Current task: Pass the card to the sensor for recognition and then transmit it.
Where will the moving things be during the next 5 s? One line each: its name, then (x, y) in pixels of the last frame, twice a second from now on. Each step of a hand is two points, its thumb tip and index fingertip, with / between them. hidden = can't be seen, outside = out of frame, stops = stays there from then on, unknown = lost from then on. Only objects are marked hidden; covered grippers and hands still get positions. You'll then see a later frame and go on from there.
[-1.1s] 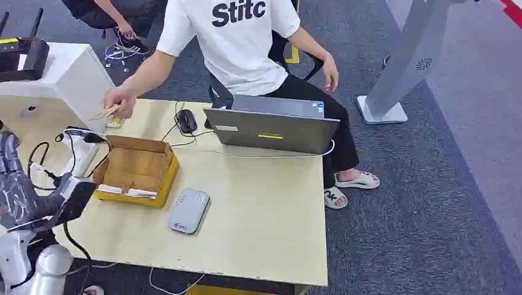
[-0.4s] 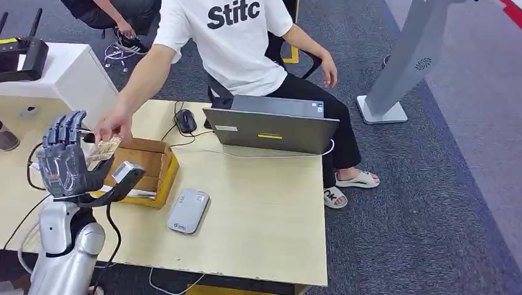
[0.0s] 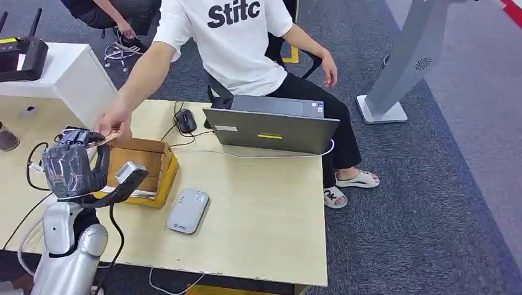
tan printed card: (104, 142) (120, 147) (164, 173) (174, 193) (176, 205) (157, 188) (133, 165) (119, 141) (150, 114) (161, 117) (161, 120)
five-fingered robot hand: (104, 144)/(99, 134) (116, 147)/(108, 141) (168, 173)/(166, 165) (178, 195)/(176, 184) (176, 208)/(175, 197) (156, 192)/(155, 182) (131, 169)/(129, 159) (109, 152)/(103, 137) (99, 161)/(78, 120) (115, 203)/(95, 152) (98, 212)/(85, 159)
human hand on the left: (117, 134)/(101, 135) (165, 92)/(158, 99) (171, 98)/(163, 103) (172, 98)/(164, 103) (172, 98)/(164, 103) (156, 113)/(147, 116) (136, 131)/(125, 132) (125, 139)/(113, 139) (149, 107)/(141, 113) (157, 107)/(149, 111) (160, 110)/(149, 112)
human hand on the right: (325, 82)/(331, 86) (322, 81)/(327, 86) (322, 81)/(328, 86) (322, 81)/(327, 86) (322, 81)/(327, 86) (322, 79)/(327, 85) (323, 78)/(328, 83) (323, 77)/(327, 82) (320, 78)/(324, 84) (319, 79)/(322, 86) (312, 80)/(314, 87)

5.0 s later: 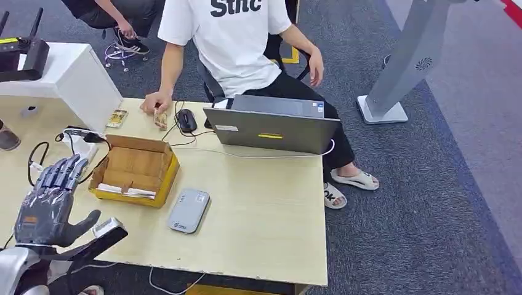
pale printed card: (140, 193) (140, 193) (140, 193) (140, 193) (140, 193) (140, 193) (140, 193) (140, 193) (139, 192) (125, 181) (94, 151)
five-fingered robot hand: (98, 212)/(85, 159) (92, 201)/(87, 152) (116, 205)/(113, 158) (122, 207)/(120, 163) (126, 207)/(124, 166) (126, 206)/(126, 166) (131, 205)/(131, 173) (136, 201)/(137, 181) (141, 194)/(141, 184) (130, 183)/(130, 174) (93, 156)/(93, 145)
human hand on the left: (160, 110)/(149, 112) (163, 113)/(153, 113) (223, 100)/(201, 105) (225, 104)/(203, 108) (222, 105)/(204, 110) (212, 103)/(202, 112) (211, 100)/(200, 110) (192, 99)/(183, 109) (136, 127)/(129, 136) (113, 157)/(102, 165) (92, 146)/(77, 149)
human hand on the right: (312, 80)/(314, 87) (304, 84)/(307, 92) (302, 87)/(305, 95) (303, 86)/(306, 93) (304, 84)/(307, 91) (305, 83)/(309, 90) stops

